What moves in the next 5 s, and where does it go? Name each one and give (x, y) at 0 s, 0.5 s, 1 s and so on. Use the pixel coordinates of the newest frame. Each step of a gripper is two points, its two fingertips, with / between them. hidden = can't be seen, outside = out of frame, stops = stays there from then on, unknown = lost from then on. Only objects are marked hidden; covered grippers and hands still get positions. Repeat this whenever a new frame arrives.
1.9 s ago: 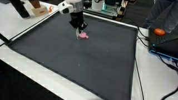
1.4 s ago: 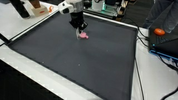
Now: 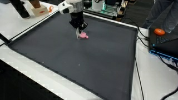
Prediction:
white dough scraper: (79, 32) (79, 32) (78, 32) (78, 32) (78, 31) (77, 27) (75, 22) (77, 16) (84, 17) (89, 23) (92, 30)
gripper: (80, 33)/(80, 33) (80, 33)/(80, 33) (79, 34)/(79, 34) (79, 34)/(79, 34) (79, 33)/(79, 33) (77, 29)/(78, 30) (76, 24)/(76, 24) (77, 18)/(78, 18) (83, 18)/(84, 18) (88, 25)/(88, 25) (91, 31)/(91, 32)

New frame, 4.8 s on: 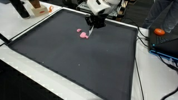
white dough scraper: (92, 29) (92, 32) (90, 33) (86, 33) (81, 32) (75, 31) (71, 28) (68, 26) (69, 22) (70, 20) (71, 19)
gripper: (90, 29)/(90, 29) (90, 34)/(90, 34) (88, 35)/(89, 35) (86, 35)/(86, 35) (81, 34)/(81, 34) (75, 33)/(75, 33) (70, 31)/(70, 32) (68, 29)/(68, 29) (68, 25)/(68, 25) (69, 22)/(69, 22) (71, 21)/(71, 21)

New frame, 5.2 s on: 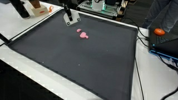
white dough scraper: (72, 18) (74, 18) (74, 17) (74, 17) (76, 16) (79, 15) (81, 15) (83, 17) (83, 20) (83, 23) (83, 27)
gripper: (71, 21)/(71, 21) (73, 20)/(73, 21) (74, 20)/(74, 20) (74, 19)/(74, 19) (75, 18)/(75, 18) (78, 18)/(79, 18) (82, 17)/(82, 17) (82, 17)/(82, 17) (82, 17)/(82, 17) (83, 24)/(84, 24) (84, 30)/(84, 31)

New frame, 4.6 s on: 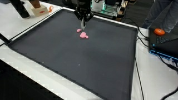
white dough scraper: (83, 24) (83, 27) (83, 30) (82, 33) (81, 36) (81, 35) (83, 32) (84, 29) (84, 28) (86, 25) (86, 19)
gripper: (84, 26)/(84, 26) (84, 31)/(84, 31) (84, 32)/(84, 32) (83, 34)/(83, 34) (82, 37)/(82, 38) (82, 37)/(82, 37) (83, 34)/(84, 34) (84, 31)/(84, 31) (84, 29)/(85, 29) (85, 27)/(86, 27) (86, 22)/(86, 22)

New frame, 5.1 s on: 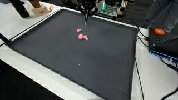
white dough scraper: (86, 18) (90, 15) (90, 15) (93, 15) (95, 21) (98, 28) (99, 33) (96, 35) (93, 35) (89, 34) (85, 33)
gripper: (86, 21)/(86, 21) (88, 18)/(89, 18) (88, 18)/(89, 18) (91, 18)/(92, 18) (97, 23)/(97, 24) (98, 31)/(99, 31) (96, 34)/(96, 34) (94, 37)/(95, 37) (91, 37)/(92, 37) (89, 38)/(89, 38) (83, 36)/(83, 37)

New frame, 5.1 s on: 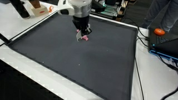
white dough scraper: (83, 32) (79, 28) (79, 24) (78, 20) (77, 19) (76, 18) (75, 18) (74, 19) (74, 21) (80, 24) (84, 26)
gripper: (82, 35)/(82, 35) (78, 31)/(79, 31) (78, 27)/(78, 27) (77, 23)/(77, 23) (76, 21)/(76, 22) (75, 21)/(75, 21) (75, 21)/(75, 21) (74, 22)/(74, 22) (73, 24)/(73, 24) (78, 26)/(79, 27) (86, 27)/(86, 27)

